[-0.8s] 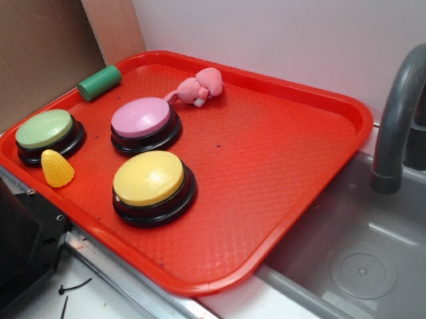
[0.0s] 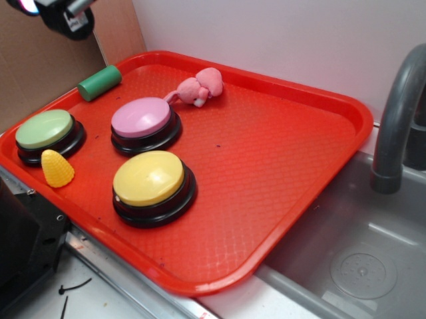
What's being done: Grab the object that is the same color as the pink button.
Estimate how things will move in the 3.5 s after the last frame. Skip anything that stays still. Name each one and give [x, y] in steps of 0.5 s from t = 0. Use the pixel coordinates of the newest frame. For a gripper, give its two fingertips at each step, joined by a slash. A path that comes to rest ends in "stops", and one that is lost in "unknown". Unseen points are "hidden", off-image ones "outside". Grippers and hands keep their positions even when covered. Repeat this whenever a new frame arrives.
pink plush bunny: [198, 88] [198, 88] [198, 88] [198, 88] [197, 87] [193, 65] [189, 43] [186, 25]
robot's right gripper: [43, 10]/[81, 27] [117, 41]/[147, 56] [173, 64]/[202, 77] [197, 78]/[224, 91] [198, 87]/[223, 100] [195, 94]/[215, 102] [195, 68]/[223, 72] [187, 31]/[220, 31]

